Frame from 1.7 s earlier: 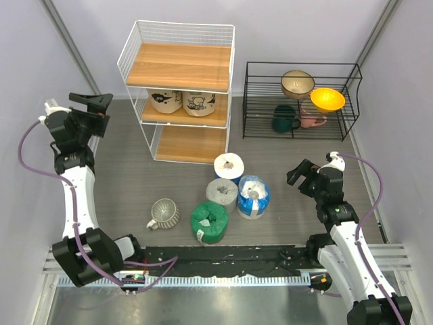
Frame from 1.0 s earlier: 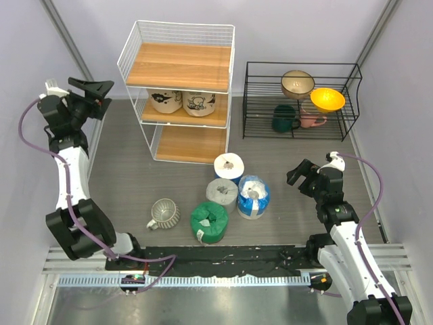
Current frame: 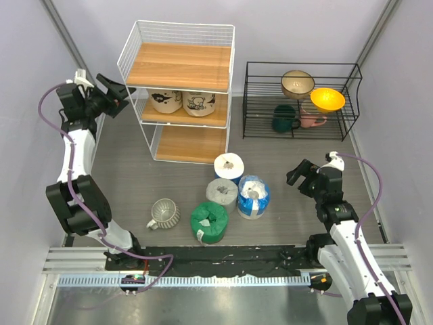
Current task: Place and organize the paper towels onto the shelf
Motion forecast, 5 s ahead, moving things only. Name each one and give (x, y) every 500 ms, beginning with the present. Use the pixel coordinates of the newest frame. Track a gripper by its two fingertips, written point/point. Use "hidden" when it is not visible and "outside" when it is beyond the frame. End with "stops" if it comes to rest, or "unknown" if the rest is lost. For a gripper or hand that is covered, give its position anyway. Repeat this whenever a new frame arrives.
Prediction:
robot's left gripper: (128, 102)/(135, 88) (136, 95)/(144, 84) (146, 98)/(155, 88) (143, 99)/(152, 89) (133, 101)/(136, 88) (125, 103)/(123, 89) (116, 128)/(122, 114) (141, 169)/(149, 157) (166, 178)/(179, 168) (189, 170)/(207, 163) (205, 169)/(224, 164)

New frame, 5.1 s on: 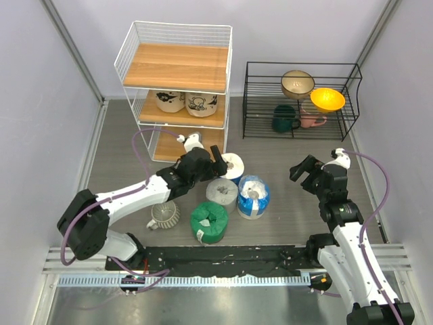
blue roll with white top: (229, 170) (229, 170) (229, 170) (226, 174) (217, 180) (212, 180) (212, 179) (212, 178) (208, 174) (196, 161) (200, 151)
grey wrapped roll: (222, 195) (222, 195) (222, 195) (220, 199) (216, 207) stops
green wrapped roll: (209, 222) (209, 222) (209, 222) (207, 227) (204, 236) stops
robot's left gripper: (206, 169)/(226, 164) (209, 166)/(229, 162) (213, 168)/(228, 165) (214, 169)/(226, 167) (196, 174)/(208, 170) (182, 165)/(196, 157) (198, 178)/(212, 175) (203, 176)/(212, 174) (191, 169)/(200, 167) (182, 159)/(189, 155) (184, 150)/(191, 146)

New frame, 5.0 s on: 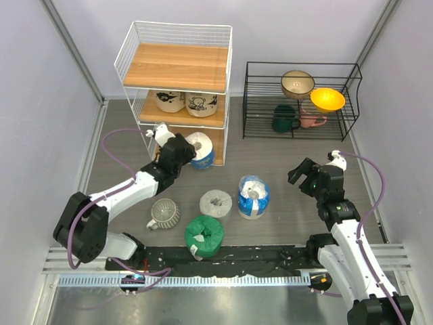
robot's left gripper: (184, 150)/(191, 146) (184, 145)/(191, 140) (185, 147)/(191, 142) (183, 150)/(197, 138) (177, 158)/(190, 144) (219, 181)/(240, 180) (234, 183)/(255, 188) (240, 185)/(257, 192) (245, 189)/(257, 196) (250, 189)/(259, 194) (248, 185)/(256, 189)

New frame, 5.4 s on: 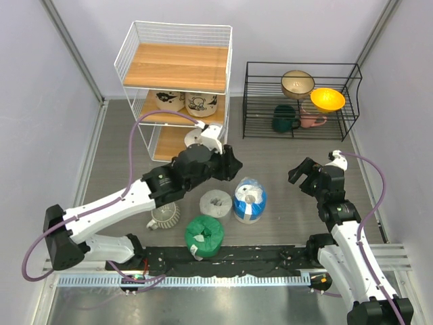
blue plastic-wrapped roll: (250, 200) (250, 200) (250, 200) (254, 200) (252, 199) (247, 187) (180, 158) (167, 170) (166, 159) (166, 154) (169, 148)
robot's left gripper: (232, 161)/(242, 164) (231, 180)/(248, 189) (237, 190)/(250, 201) (247, 191)/(253, 196) (246, 190)/(250, 194) (238, 174)/(243, 178) (161, 157)/(169, 157) (151, 170)/(158, 168) (151, 161)/(158, 158) (153, 156)/(159, 153) (158, 150)/(163, 147)

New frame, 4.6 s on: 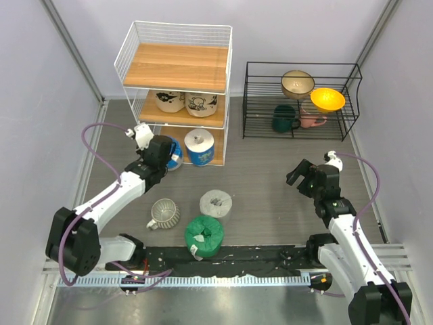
white wire shelf with wooden boards: (178, 94) (178, 94) (178, 94) (178, 94) (178, 94) (176, 97) (168, 106) (168, 107) (165, 112) stops
cream roll with bold black print: (170, 99) (170, 99) (170, 99) (170, 99) (170, 99) (168, 102) (161, 114) (161, 114) (159, 121) stops
cream roll with cartoon drawing: (201, 102) (201, 102) (201, 102) (201, 102) (201, 102) (200, 104) (195, 115) (194, 116) (192, 122) (191, 127) (192, 127)
blue roll with white top: (200, 147) (200, 147) (200, 147) (201, 146) (201, 146) (201, 148) (197, 159) (196, 159) (194, 165) (195, 169) (197, 168)
blue plastic-wrapped roll: (166, 153) (170, 147) (169, 145) (171, 142) (171, 142) (171, 145) (166, 157) (166, 158) (165, 162) (166, 164) (169, 161)
robot's left gripper: (154, 155)/(160, 152) (158, 150)/(163, 146) (159, 147)/(164, 143) (161, 144)/(166, 140) (160, 145)/(170, 136) (160, 151)/(171, 141) (148, 163)/(164, 152) (153, 162)/(169, 147) (152, 165)/(168, 150) (153, 165)/(168, 150) (160, 165)/(173, 152)

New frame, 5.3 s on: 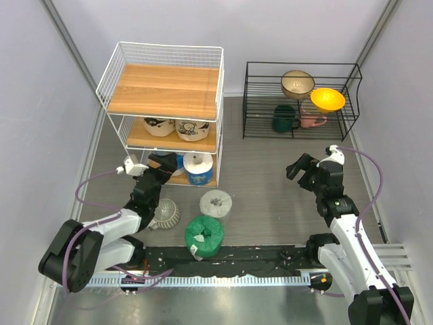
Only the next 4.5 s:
blue roll with white top: (198, 168) (198, 168) (198, 168) (198, 168) (198, 168) (198, 167) (198, 166) (198, 164) (197, 161) (196, 159)
robot's left gripper: (161, 166)/(173, 153) (155, 163)/(165, 151) (161, 176)/(173, 166) (179, 182)/(196, 175) (187, 182)/(206, 177) (189, 181)/(209, 176) (189, 176)/(209, 169) (189, 174)/(209, 167) (185, 173)/(205, 164) (186, 171)/(206, 163)

